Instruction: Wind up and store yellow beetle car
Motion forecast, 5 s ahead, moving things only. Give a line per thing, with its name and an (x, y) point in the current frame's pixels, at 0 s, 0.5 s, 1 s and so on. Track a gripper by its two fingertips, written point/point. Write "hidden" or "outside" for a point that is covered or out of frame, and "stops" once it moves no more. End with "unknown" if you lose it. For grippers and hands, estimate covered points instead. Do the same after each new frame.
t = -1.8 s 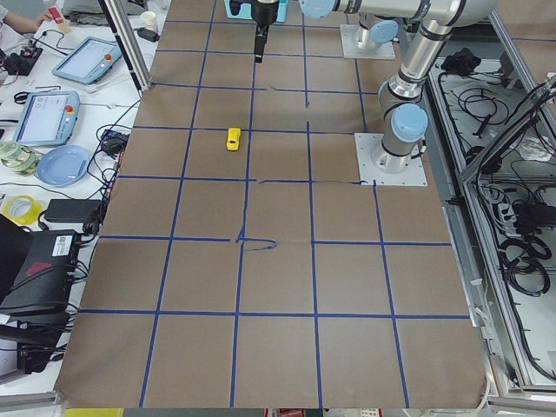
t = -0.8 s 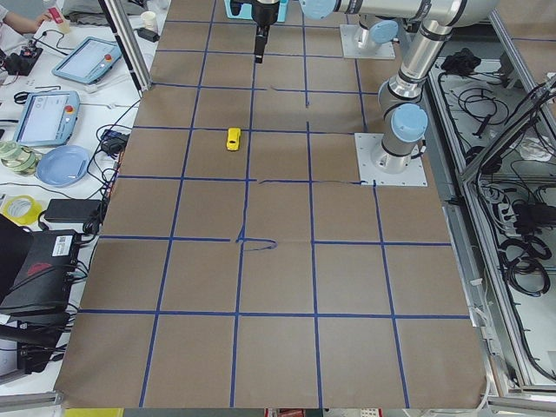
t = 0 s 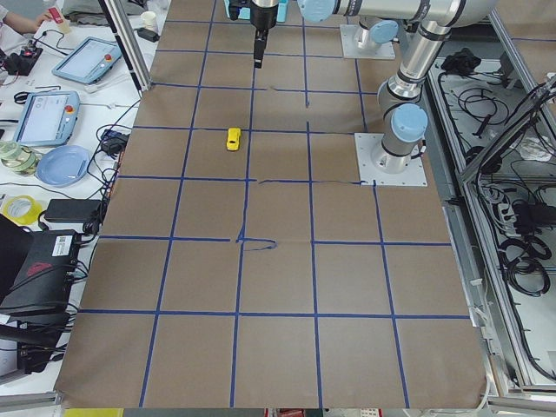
robot's left gripper: (258, 69)/(261, 52) (258, 70)/(261, 53) (258, 70)/(261, 53) (254, 72)/(259, 55) (239, 92)/(254, 78) (228, 110)/(249, 103) (223, 123)/(245, 122) (221, 133)/(242, 135) (223, 136)/(243, 137) (226, 137)/(240, 137) (229, 141)/(238, 140)

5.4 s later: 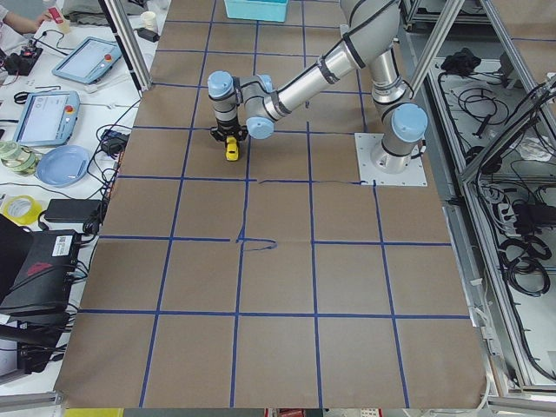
yellow beetle toy car: (232, 149) (232, 156) (232, 164) (234, 160) (243, 115) (251, 70) (256, 44) hidden hidden hidden (257, 30)
robot's left gripper: (228, 146)/(238, 146) (229, 156)/(240, 155) (229, 164)/(239, 164) (229, 168)/(240, 168) (222, 166)/(245, 167) (224, 151)/(246, 149) (234, 121)/(256, 113) (246, 98)/(264, 84) (256, 86)/(266, 69) (263, 75)/(265, 58) (261, 70)/(260, 53)
robot's right gripper: outside outside outside outside outside outside outside outside outside (269, 6)/outside (273, 13)/(259, 9)

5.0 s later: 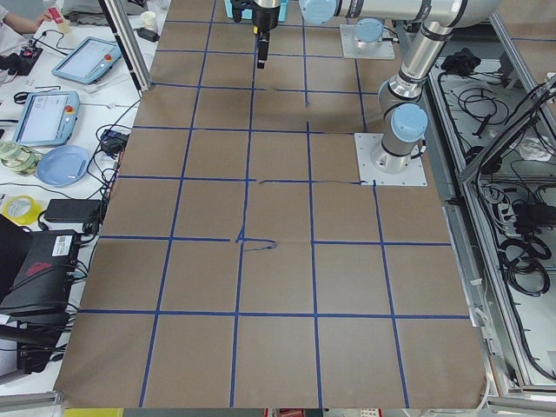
robot's right gripper: (273, 13)/(259, 9) (268, 19)/(251, 16) (266, 22)/(250, 19) (268, 25)/(252, 23) (264, 27)/(256, 26) (261, 24)/(254, 23) (254, 13)/(246, 11) (251, 1)/outside outside outside outside

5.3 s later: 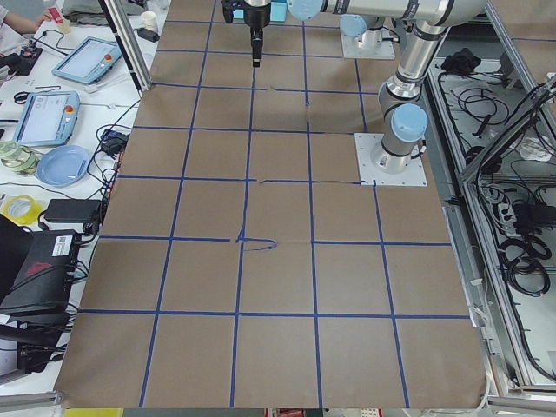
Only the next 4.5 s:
robot's right gripper: (271, 2)/(264, 1) (275, 0)/outside outside outside outside outside outside outside outside outside

